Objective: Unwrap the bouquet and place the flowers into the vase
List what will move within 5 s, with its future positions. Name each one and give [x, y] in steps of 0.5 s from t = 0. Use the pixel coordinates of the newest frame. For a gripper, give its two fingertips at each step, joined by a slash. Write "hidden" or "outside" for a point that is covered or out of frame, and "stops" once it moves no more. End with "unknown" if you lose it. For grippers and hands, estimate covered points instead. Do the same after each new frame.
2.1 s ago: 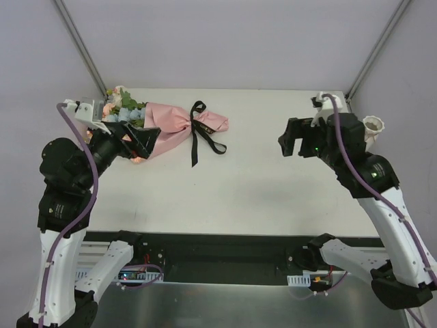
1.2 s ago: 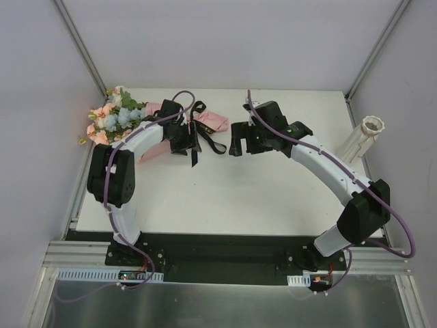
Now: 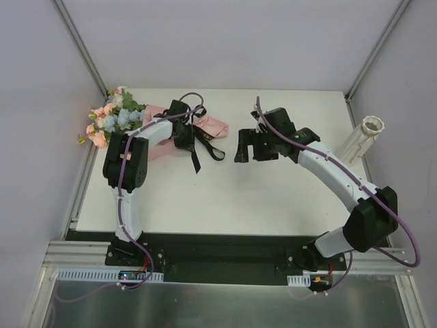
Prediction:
black ribbon: [202, 138] [200, 154] [197, 163] [197, 163] [198, 163] [198, 164] [198, 164] [197, 164] [201, 159] [200, 144] [197, 140]
pink and purple wrapping paper: [175, 131] [172, 142] [172, 147] stops
blue flower stem: [144, 122] [142, 130] [142, 133] stops
peach and pink flower stems: [125, 124] [126, 128] [127, 129] [127, 129] [127, 129] [127, 129] [128, 130] stops
robot's left gripper: [193, 150]/[194, 150] [192, 166]/[193, 165] [193, 170]/[194, 169] [194, 170]/[195, 169] [195, 169]/[196, 169] [195, 169]/[196, 169] [197, 169]/[198, 168] [195, 172]/[196, 172] [191, 168]/[192, 167] [178, 144]/[179, 144] [159, 141]/[160, 142]
robot's right gripper: [236, 160]/[256, 158] [215, 151]/[226, 148] [194, 159]/[200, 156] [197, 157]/[203, 154] [199, 157]/[202, 155] [200, 157]/[202, 157] [203, 156]/[203, 156] [208, 146]/[208, 146] [223, 120]/[223, 120] [226, 101]/[226, 101] [229, 83]/[229, 83]

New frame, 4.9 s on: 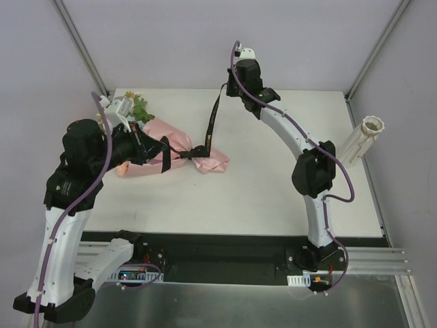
black ribbon: [198, 139] [195, 140] [192, 148] [188, 161] stops
robot's left gripper: [166, 143]/[167, 143] [142, 143]/[143, 143] [136, 149]/[158, 153] [160, 146]/[178, 143] [175, 139]/[176, 139] [177, 146]/[178, 146] [184, 151]/[184, 150] stops
robot's right gripper: [229, 84]/[229, 84] [233, 77]/[233, 77] [229, 74]/[234, 74] [206, 118]/[220, 116] [188, 150]/[191, 150] [192, 154]/[193, 154] [194, 150]/[196, 150] [195, 147]/[197, 147] [193, 143]/[193, 143] [191, 146]/[193, 146] [190, 148]/[192, 147]

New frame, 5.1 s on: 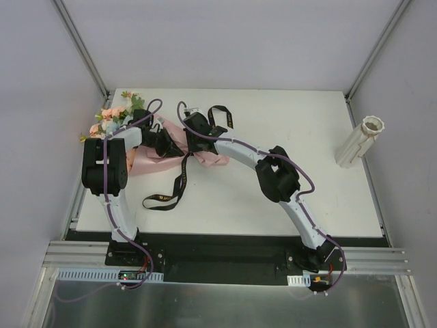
black ribbon: [188, 159] [188, 157] [188, 154] [191, 144] [204, 123] [239, 109] [274, 135] [274, 165] [274, 193] [274, 193] [281, 192]
robot's right gripper: [191, 148]/[192, 148] [189, 150]/[189, 150] [188, 143]/[188, 143] [189, 124]/[189, 124] [201, 76]/[201, 76] [289, 35]/[289, 35] [333, 53]/[333, 53] [310, 97]/[310, 97] [257, 179]/[257, 179] [251, 189]/[251, 189] [267, 185]/[267, 185]

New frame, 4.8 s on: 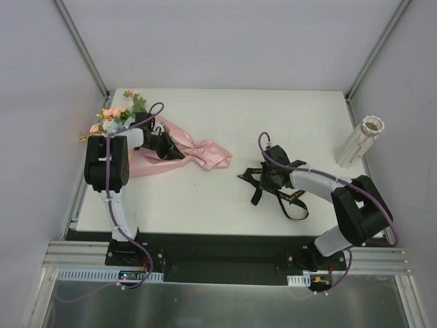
black ribbon: [274, 191] [293, 194] [304, 195] stops
pink and purple wrapping paper: [173, 150] [173, 150] [173, 150] [175, 152] [175, 152] [180, 145] [185, 138] [190, 132] [190, 133] [189, 135] [188, 140]
robot's left gripper: [185, 156]/[185, 156] [185, 156]/[185, 156] [185, 156]/[186, 156] [179, 148]/[186, 141] [167, 135]/[180, 130] [172, 136]/[185, 133] [174, 154]/[189, 151] [167, 173]/[183, 171] [170, 178]/[184, 175] [169, 174]/[183, 172] [159, 158]/[176, 160]
robot's right gripper: [261, 187]/[261, 187] [292, 192]/[292, 192] [320, 196]/[321, 197] [281, 181]/[303, 184] [214, 178]/[231, 172] [205, 147]/[221, 143] [219, 121]/[240, 117] [211, 149]/[230, 139] [207, 149]/[222, 144] [196, 156]/[207, 153] [198, 190]/[208, 181]

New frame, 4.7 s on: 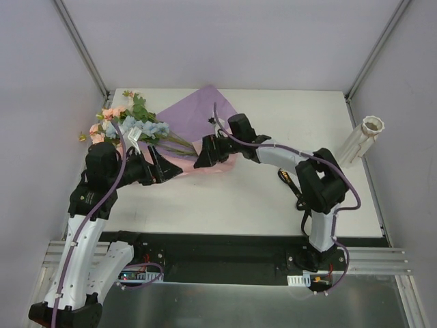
pink and purple wrapping paper: [188, 135] [188, 145] [187, 155] [188, 161] [191, 162] stops
blue flower stem: [149, 134] [149, 134] [149, 134] [149, 134] [149, 134] [149, 134] [149, 134] [149, 134] [149, 134] [149, 134] [154, 125]
peach and pink flower stems: [130, 132] [131, 133] [133, 133] [134, 134] [135, 136] stops
robot's left gripper: [168, 170]/[182, 168] [161, 156]/[178, 156] [175, 173]/[188, 168] [173, 183]/[187, 177] [171, 153]/[182, 141] [168, 141]/[174, 130] [175, 142]/[178, 137] [173, 148]/[177, 140] [174, 144]/[177, 136] [175, 145]/[177, 141] [173, 138]/[173, 137]
robot's right gripper: [194, 166]/[205, 161] [209, 206]/[222, 197] [219, 194]/[235, 184] [201, 169]/[217, 164] [234, 185]/[248, 182] [244, 179]/[256, 176] [242, 179]/[254, 176] [239, 182]/[250, 178] stops

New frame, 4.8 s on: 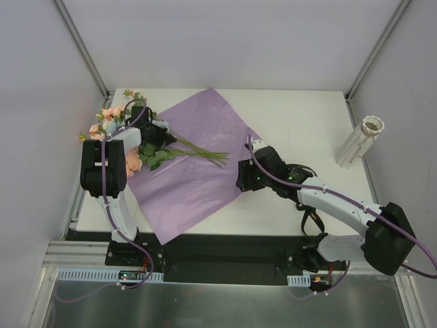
blue flower stem: [149, 133] [166, 108] [183, 84] [236, 89] [244, 93] [242, 92] [245, 94] [246, 96] [247, 97] [269, 91] [343, 70]
robot's left gripper: [175, 140]/[175, 138] [168, 128]/[169, 126] [201, 109]/[202, 109] [241, 130]/[241, 131] [248, 137]/[249, 138] [247, 135]/[247, 135] [248, 136]/[248, 137] [248, 137]/[249, 138] [249, 139]/[250, 140] [248, 138]/[251, 142] [244, 136]/[254, 146]
robot's right gripper: [237, 184]/[248, 180] [236, 182]/[248, 179] [241, 163]/[254, 159] [248, 144]/[263, 139] [243, 134]/[261, 129] [239, 130]/[255, 126] [243, 129]/[260, 127] [241, 123]/[259, 121] [241, 121]/[255, 119] [251, 118]/[251, 118] [346, 88]/[347, 88]

